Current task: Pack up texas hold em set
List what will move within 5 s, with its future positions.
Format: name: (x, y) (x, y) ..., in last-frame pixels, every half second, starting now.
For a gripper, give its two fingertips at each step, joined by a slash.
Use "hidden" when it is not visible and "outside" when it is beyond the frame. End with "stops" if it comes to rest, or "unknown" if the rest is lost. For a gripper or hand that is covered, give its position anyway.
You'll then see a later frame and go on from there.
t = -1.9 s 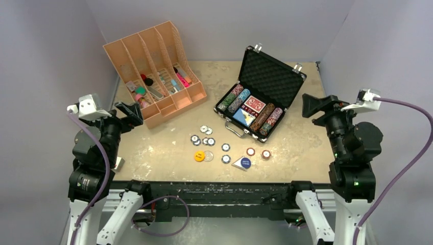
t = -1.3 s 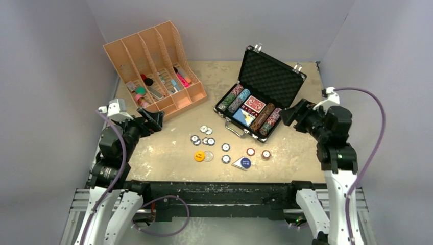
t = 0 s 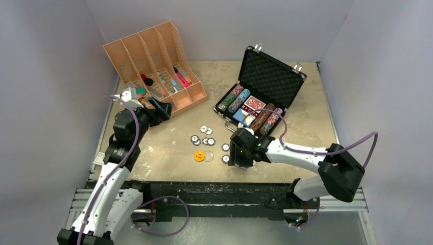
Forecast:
clear triangular all-in marker: (240, 164) (240, 164) (241, 164) (241, 163) (241, 162) (239, 154) (238, 146) (250, 111) (254, 103) stops
robot's right gripper: (229, 164)/(239, 165) (229, 159)/(244, 161) (234, 163)/(251, 163) (233, 164)/(249, 163) (231, 164)/(247, 163) (232, 163)/(245, 163) (229, 146)/(241, 146) (249, 100)/(260, 104) (251, 98)/(262, 99) (249, 99)/(260, 100) (247, 100)/(262, 101)

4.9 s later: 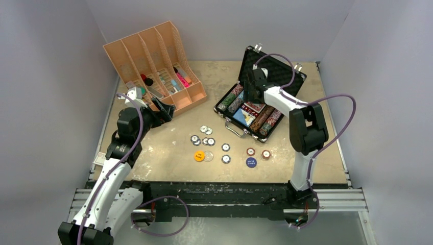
blue small blind button: (251, 162) (251, 162) (251, 162) (251, 162) (250, 162) (244, 160) (236, 156) stops
robot's left gripper: (158, 111)/(174, 106) (159, 114)/(174, 108) (160, 119)/(175, 115) (160, 121)/(175, 116) (154, 124)/(168, 118) (155, 121)/(168, 114) (154, 108)/(168, 102) (152, 104)/(167, 98) (155, 103)/(170, 99) stops
robot's right gripper: (248, 100)/(261, 101) (247, 94)/(262, 96) (228, 136)/(242, 137) (241, 157)/(257, 162) (246, 158)/(257, 163) (245, 158)/(253, 160) (235, 127)/(247, 130) (231, 145)/(246, 145) (230, 153)/(243, 153) (231, 156)/(242, 155) (232, 155)/(241, 155)

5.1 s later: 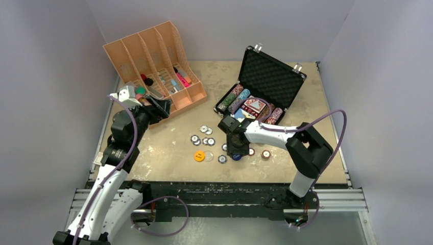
blue small blind button: (237, 156) (243, 142) (253, 120) (260, 102) (258, 103) hidden (258, 104) (258, 104) (258, 104) (258, 104) hidden
clear round dealer button: (208, 156) (208, 156) (208, 156) (208, 156) (208, 156) (208, 156) (208, 156) (208, 156) (208, 156) (212, 150) (231, 122)
robot's left gripper: (156, 104)/(170, 100) (156, 104)/(170, 100) (156, 105)/(170, 100) (156, 105)/(170, 100) (157, 107)/(171, 101) (155, 107)/(170, 102) (150, 110)/(165, 104) stops
robot's right gripper: (232, 155)/(241, 155) (237, 138)/(246, 139) (255, 107)/(263, 109) (257, 101)/(266, 103) (252, 101)/(263, 102) (246, 97)/(260, 98) (211, 132)/(223, 128) (205, 160)/(216, 149) (204, 160)/(213, 150) (205, 157)/(211, 150) (227, 117)/(236, 115)

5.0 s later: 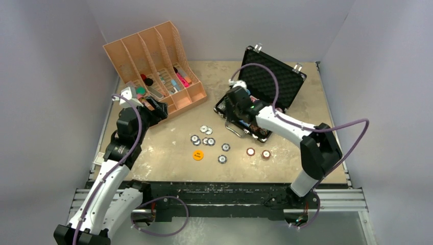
clear round dealer button: (233, 119) (239, 117) (242, 116) hidden hidden (242, 116) stops
yellow big blind button: (198, 155) (198, 155) (198, 155) (198, 155) (198, 155) (198, 155) (198, 155) (198, 154) (208, 139) (246, 114) (247, 115)
robot's left gripper: (151, 110)/(166, 104) (152, 105)/(167, 99) (153, 105)/(167, 99) (152, 105)/(167, 99) (133, 105)/(148, 97) (128, 94)/(146, 88) (128, 96)/(146, 89) (129, 97)/(147, 91) (132, 98)/(150, 91) (149, 104)/(165, 99) (153, 103)/(169, 98)
robot's right gripper: (229, 116)/(238, 114) (239, 114)/(247, 114) (240, 114)/(249, 114) (238, 113)/(250, 113) (199, 131)/(211, 126) (193, 155)/(206, 146) (194, 157)/(203, 150) (194, 156)/(202, 151) (202, 137)/(211, 133) (244, 111)/(253, 111) (243, 114)/(252, 114)

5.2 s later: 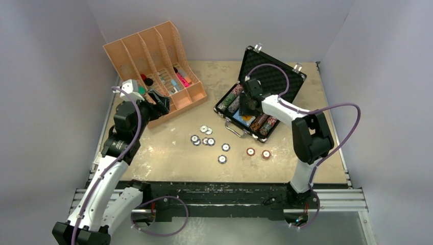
stack of brown poker chips: (266, 154) (266, 154) (266, 154) (266, 154) (266, 154) (266, 154) (266, 154) (264, 149) (257, 129) (244, 118) (240, 117)
robot's left gripper: (153, 103)/(169, 98) (153, 104)/(169, 99) (157, 105)/(172, 101) (170, 112)/(183, 108) (174, 114)/(186, 110) (174, 114)/(187, 110) (174, 114)/(186, 110) (182, 113)/(193, 109) (219, 127)/(232, 126) (237, 119)/(250, 121) (244, 117)/(246, 117)
robot's right gripper: (242, 114)/(251, 114) (241, 114)/(253, 114) (240, 108)/(252, 109) (252, 130)/(265, 136) (257, 146)/(267, 154) (261, 148)/(270, 156) (263, 151)/(272, 160) (264, 146)/(269, 151) (253, 122)/(258, 127) (243, 115)/(248, 121) (240, 111)/(246, 119)

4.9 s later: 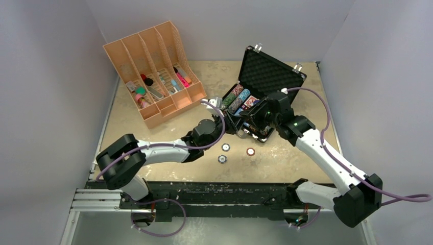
stack of brown poker chips: (240, 117) (234, 115) (225, 115) (228, 122) (226, 123) (222, 121) (245, 118) (254, 127) stops
robot's left gripper: (244, 117)/(246, 117) (233, 113)/(235, 114) (223, 115)/(224, 117) (228, 123)/(229, 125) (225, 125)/(226, 128) (219, 119)/(224, 128) (184, 106)/(198, 112) stops
robot's right gripper: (241, 114)/(245, 119) (238, 98)/(252, 100) (229, 115)/(231, 102) (228, 127)/(227, 119) (228, 128)/(225, 121) (223, 122)/(223, 122) (240, 112)/(241, 111) (258, 125)/(259, 124) (260, 133)/(261, 132) (262, 132)/(263, 131) (261, 136)/(266, 131)

